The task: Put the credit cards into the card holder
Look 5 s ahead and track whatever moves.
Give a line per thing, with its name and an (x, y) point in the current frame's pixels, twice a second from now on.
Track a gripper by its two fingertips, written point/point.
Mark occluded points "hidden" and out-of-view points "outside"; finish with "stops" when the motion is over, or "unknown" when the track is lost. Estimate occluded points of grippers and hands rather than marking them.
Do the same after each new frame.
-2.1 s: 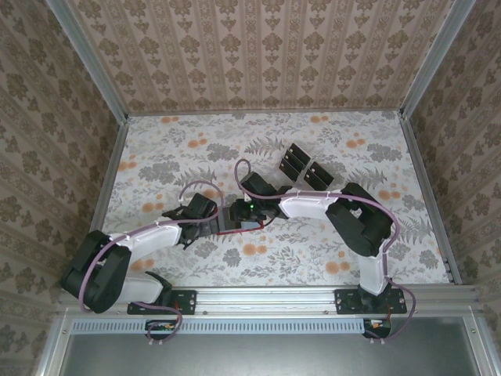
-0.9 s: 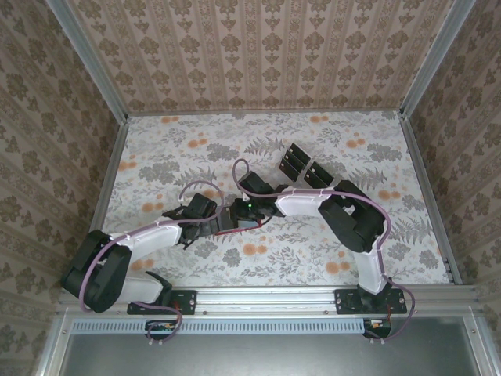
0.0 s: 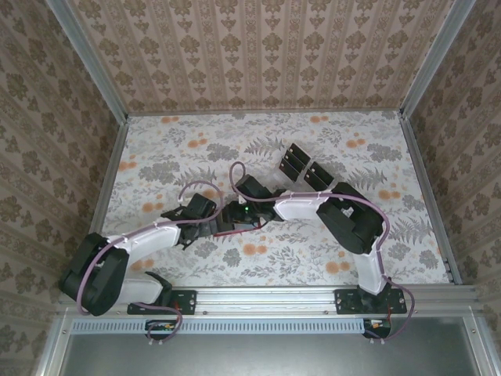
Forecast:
red card holder: (235, 219) (240, 226) (240, 231) (239, 232) (239, 233) (238, 233) (237, 234) (234, 236) (235, 234) stops
black credit card: (224, 220) (229, 228) (228, 231) (227, 232) (227, 233) (226, 233) (225, 234) (222, 234) (223, 233) stops
robot's right gripper: (225, 218)/(234, 219) (229, 224)/(238, 225) (234, 222)/(240, 221) (241, 227)/(241, 227) (238, 231)/(238, 231) (236, 232)/(236, 232) (236, 234)/(236, 234) (230, 237)/(230, 237) (234, 234)/(234, 234) (239, 237)/(239, 237) (244, 228)/(244, 228)

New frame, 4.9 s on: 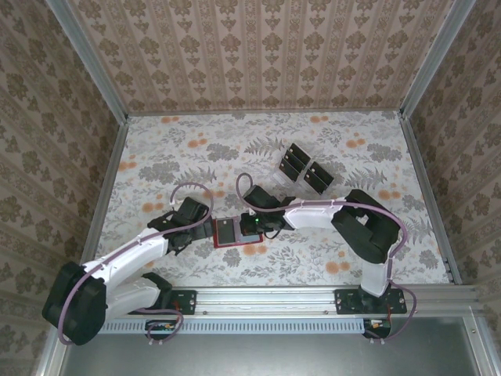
robot's left gripper: (178, 231)/(205, 224) (180, 230)/(207, 225) (185, 229)/(213, 225) (195, 233)/(222, 231) (207, 233)/(234, 234) (214, 229)/(241, 230) (213, 231)/(239, 233) stops
robot's right gripper: (243, 229)/(243, 229) (243, 223)/(251, 222) (244, 219)/(253, 218) (236, 221)/(245, 221) (233, 220)/(242, 221) (233, 219)/(242, 221) (233, 219)/(242, 220) (233, 210)/(242, 211) (240, 216)/(250, 217) (241, 219)/(251, 220) (235, 219)/(244, 221)

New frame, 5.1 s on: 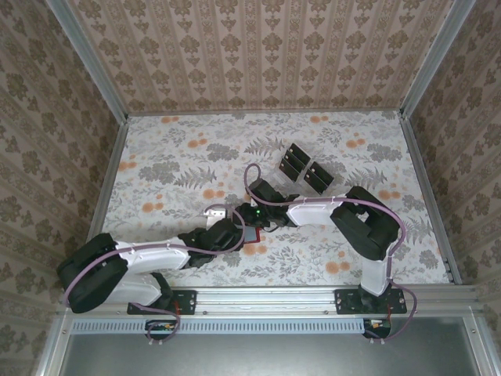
robot's left gripper: (210, 232)/(237, 233) (206, 233)/(233, 233) (205, 234)/(232, 233) (205, 234)/(232, 233) (199, 231)/(227, 229) (180, 227)/(208, 222) (179, 230)/(206, 225) (178, 232)/(206, 226) (186, 221)/(213, 217) stops
robot's right gripper: (235, 219)/(244, 221) (239, 217)/(248, 218) (242, 219)/(251, 220) (238, 220)/(247, 220) (232, 220)/(241, 221) (214, 219)/(223, 219) (214, 223)/(223, 224) (254, 174)/(264, 173) (285, 167)/(294, 164) (287, 167)/(293, 164) (289, 166)/(290, 166)

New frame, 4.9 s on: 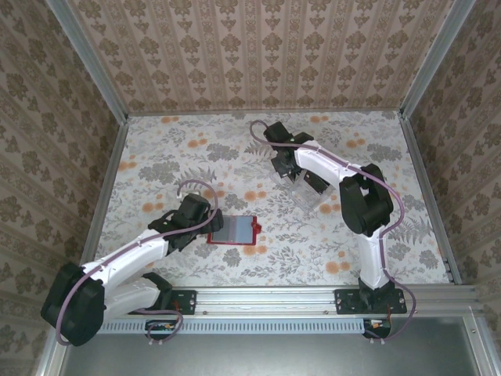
red card holder: (233, 230) (233, 230) (233, 230) (233, 230) (232, 230) (232, 230) (241, 224) stops
black credit card: (281, 165) (281, 165) (259, 183) (243, 207) (239, 224) (242, 229) (252, 222) (252, 222) (252, 222) (252, 222) (249, 219)
robot's left gripper: (189, 220)/(216, 216) (189, 220)/(216, 216) (187, 219)/(214, 215) (182, 219)/(209, 214) (181, 219)/(209, 214) (182, 219)/(209, 214) (192, 222)/(218, 219) (202, 219)/(229, 220) (198, 220)/(225, 221) stops
robot's right gripper: (290, 167)/(291, 166) (290, 166)/(290, 166) (272, 158)/(272, 158) (236, 210)/(236, 210) (239, 221)/(239, 221) (246, 226)/(246, 226) (257, 219)/(257, 219) stops

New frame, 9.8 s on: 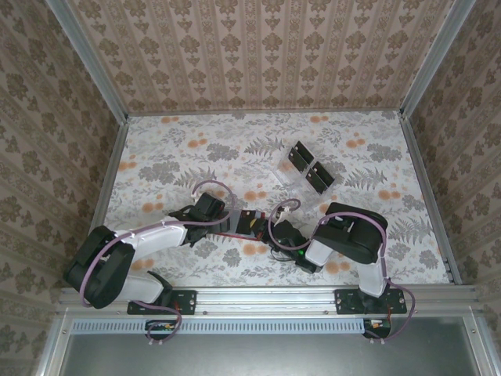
black credit card: (246, 222) (251, 221) (256, 219) (256, 219) (256, 219) (257, 219) (257, 219) (256, 213) (254, 213) stops
robot's left gripper: (195, 220)/(222, 219) (194, 220)/(221, 219) (196, 221)/(223, 221) (209, 217)/(236, 221) (207, 215)/(233, 219) (198, 222)/(226, 223) (206, 211)/(233, 213) (204, 215)/(231, 217) stops
robot's right gripper: (253, 222)/(253, 222) (253, 221)/(253, 221) (264, 218)/(264, 218) (266, 218)/(266, 218) (266, 218)/(266, 218) (265, 218)/(265, 218) (264, 218)/(264, 218) (262, 211)/(262, 211) (261, 213)/(261, 213) (258, 215)/(258, 215) (261, 217)/(261, 217)

